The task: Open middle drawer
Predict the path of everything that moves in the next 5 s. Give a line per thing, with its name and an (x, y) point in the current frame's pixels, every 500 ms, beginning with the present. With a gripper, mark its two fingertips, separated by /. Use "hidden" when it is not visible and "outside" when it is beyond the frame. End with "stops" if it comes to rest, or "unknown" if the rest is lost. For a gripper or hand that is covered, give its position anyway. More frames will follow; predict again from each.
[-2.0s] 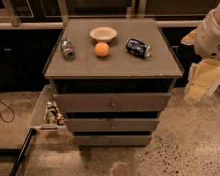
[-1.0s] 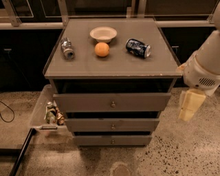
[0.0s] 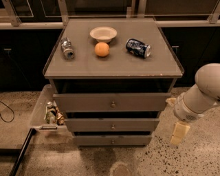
robot gripper: (166, 100)/(174, 144) (163, 103)/(170, 145) (161, 106)/(167, 145) (155, 112)/(160, 149) (151, 118)/(156, 154) (149, 118)/(155, 153) (146, 117)/(153, 153) (140, 116)/(148, 152) (139, 116)/(146, 152) (136, 115)/(143, 148) (134, 113)/(140, 145)

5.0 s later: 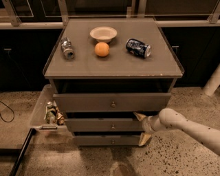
gray drawer with brass knob: (112, 123) (112, 123) (112, 123) (112, 123) (112, 124) (112, 125) (112, 125) (112, 126) stops
robot gripper: (134, 113)/(140, 145) (133, 112)/(139, 144) (133, 112)/(137, 141) (133, 113)/(135, 136) (132, 117)/(133, 132) (132, 120)/(133, 131) (132, 120)/(133, 131) (132, 121)/(133, 133) (132, 122)/(134, 136) (133, 122)/(134, 136) (133, 121)/(136, 141)

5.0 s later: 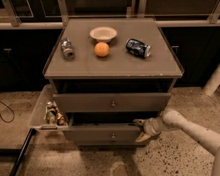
gray drawer with brass knob: (112, 128) (112, 128) (112, 129) (112, 132) (112, 132) (112, 133) (112, 133) (112, 134) (111, 136) stops
robot gripper: (133, 121)/(136, 141) (135, 118)/(139, 147) (133, 126)/(135, 144) (134, 132)/(136, 145) (134, 134)/(136, 146) (134, 134)/(137, 148) (134, 135)/(137, 150) (135, 138)/(137, 149) (136, 143)/(139, 152) (138, 148)/(140, 154) (142, 153)/(142, 156)

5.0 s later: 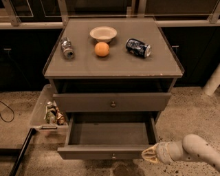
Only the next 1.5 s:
robot gripper: (142, 153)/(142, 156) (141, 147)/(147, 163) (141, 141)/(152, 171) (141, 136)/(155, 175)

